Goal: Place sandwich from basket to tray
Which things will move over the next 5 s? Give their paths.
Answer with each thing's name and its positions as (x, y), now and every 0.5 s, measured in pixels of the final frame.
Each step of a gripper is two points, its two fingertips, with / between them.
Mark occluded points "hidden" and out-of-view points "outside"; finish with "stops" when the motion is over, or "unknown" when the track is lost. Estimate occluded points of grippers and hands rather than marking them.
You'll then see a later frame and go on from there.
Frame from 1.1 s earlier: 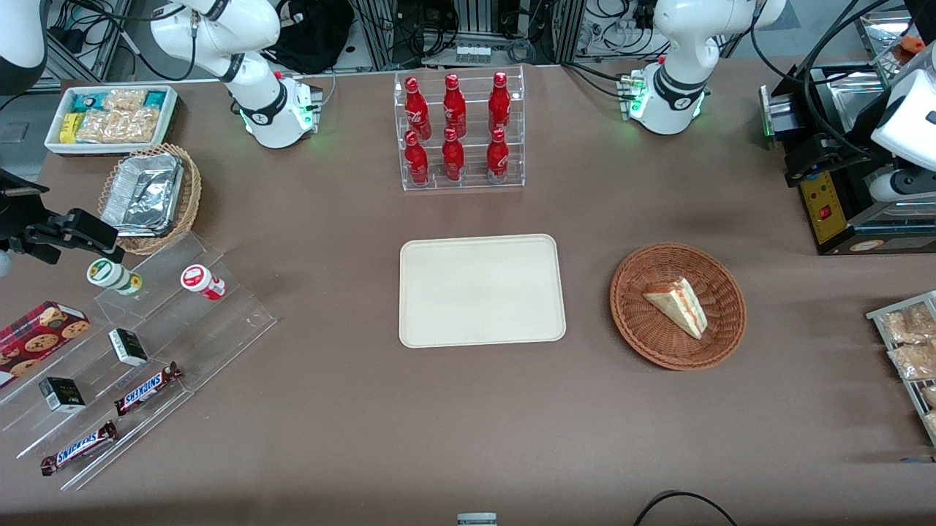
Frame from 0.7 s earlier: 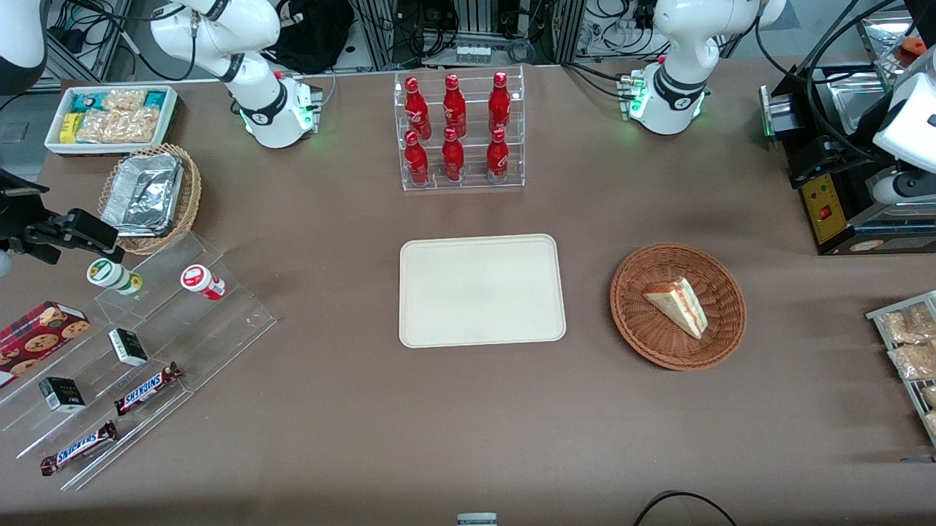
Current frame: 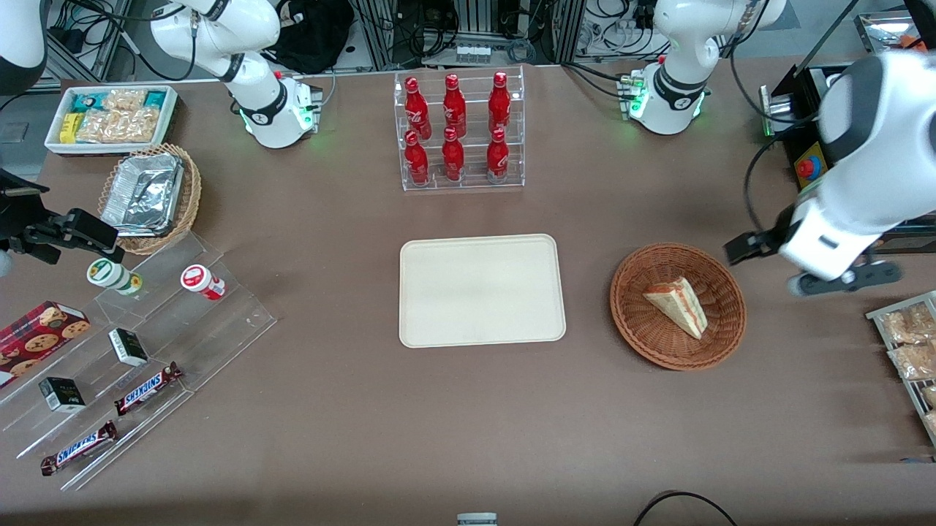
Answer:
triangular sandwich: (677, 305) (677, 305) (677, 305) (677, 305) (681, 313) (683, 308) (598, 292) (534, 291) (485, 292) stops
gripper: (733, 260)/(786, 251) (691, 295)/(731, 277) (674, 300)/(703, 276) (665, 303)/(691, 281) (674, 305)/(683, 297) (685, 295)/(692, 291) (591, 271)/(598, 269) (507, 270)/(514, 269) (482, 275)/(489, 275) (473, 276)/(497, 275) (518, 258)/(564, 250)

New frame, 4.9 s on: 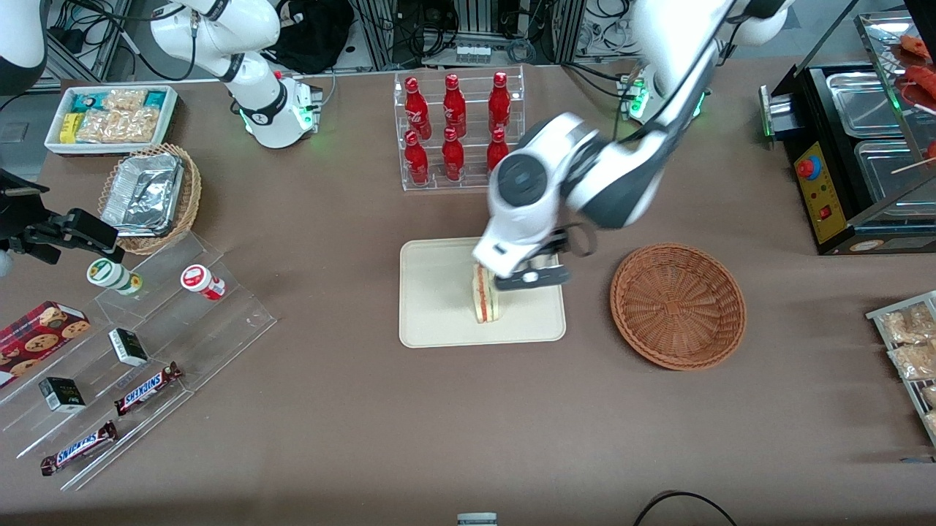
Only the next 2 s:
gripper: (502, 262)/(545, 256) (625, 234)/(677, 216) (730, 200)/(788, 190) (750, 195)/(807, 189) (762, 196)/(824, 190)

